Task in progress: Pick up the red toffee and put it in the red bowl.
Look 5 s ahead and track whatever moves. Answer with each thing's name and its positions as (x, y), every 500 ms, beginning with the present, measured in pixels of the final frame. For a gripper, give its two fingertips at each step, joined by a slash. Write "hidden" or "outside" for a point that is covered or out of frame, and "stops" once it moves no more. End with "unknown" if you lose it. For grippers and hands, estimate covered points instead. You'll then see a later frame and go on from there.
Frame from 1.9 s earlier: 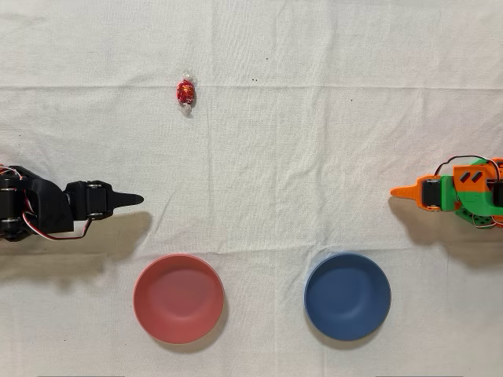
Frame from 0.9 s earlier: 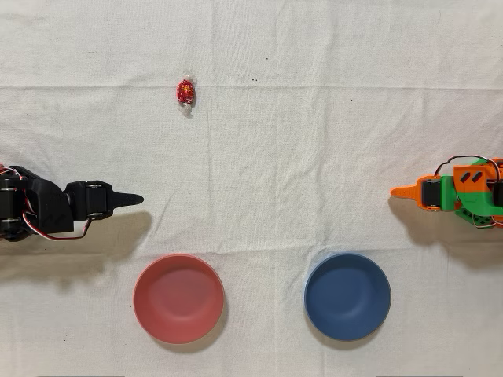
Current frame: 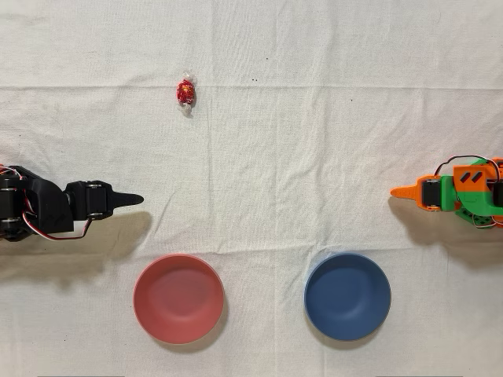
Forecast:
gripper: (141, 199)/(141, 199) (142, 199)/(143, 199) (142, 204)/(142, 204) (140, 204)/(140, 204) (150, 149)/(150, 149) (151, 115)/(151, 115) (156, 93)/(162, 87) (164, 86)/(179, 68) (171, 87)/(187, 66) (175, 93)/(191, 74) (181, 102)/(197, 85)

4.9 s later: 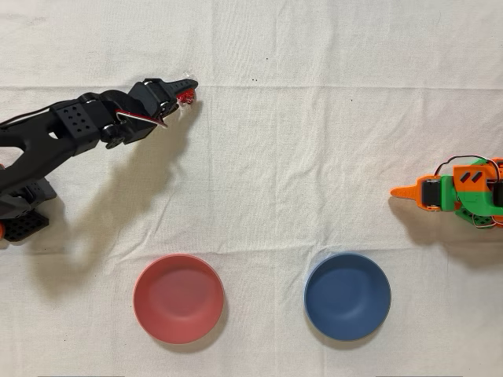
red wrapped toffee: (186, 93) (186, 93) (187, 90) (189, 88) (178, 94) (166, 115) (168, 157) (175, 209) (180, 258) (178, 297) (175, 305)
gripper: (181, 102)/(197, 84) (178, 102)/(195, 85) (185, 98)/(200, 82) (183, 96)/(190, 89) (176, 100)/(182, 93) (162, 114)/(168, 107) (168, 153)/(175, 147) (175, 208)/(181, 204) (179, 265)/(185, 262) (177, 299)/(184, 297) (171, 304)/(178, 303)

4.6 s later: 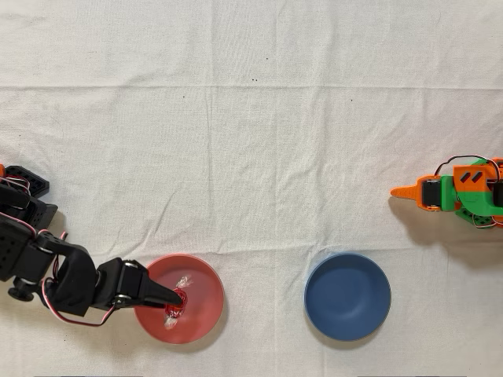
red wrapped toffee: (177, 302) (175, 305) (191, 303) (203, 300) stops
gripper: (175, 304)/(182, 303) (171, 305)/(178, 304) (170, 313)/(180, 311) (167, 316)/(189, 314) (167, 313)/(183, 315) (176, 272)/(177, 272) (175, 236)/(175, 236) (161, 203)/(161, 203) (147, 195)/(147, 195) (147, 198)/(147, 198) (142, 199)/(142, 199)

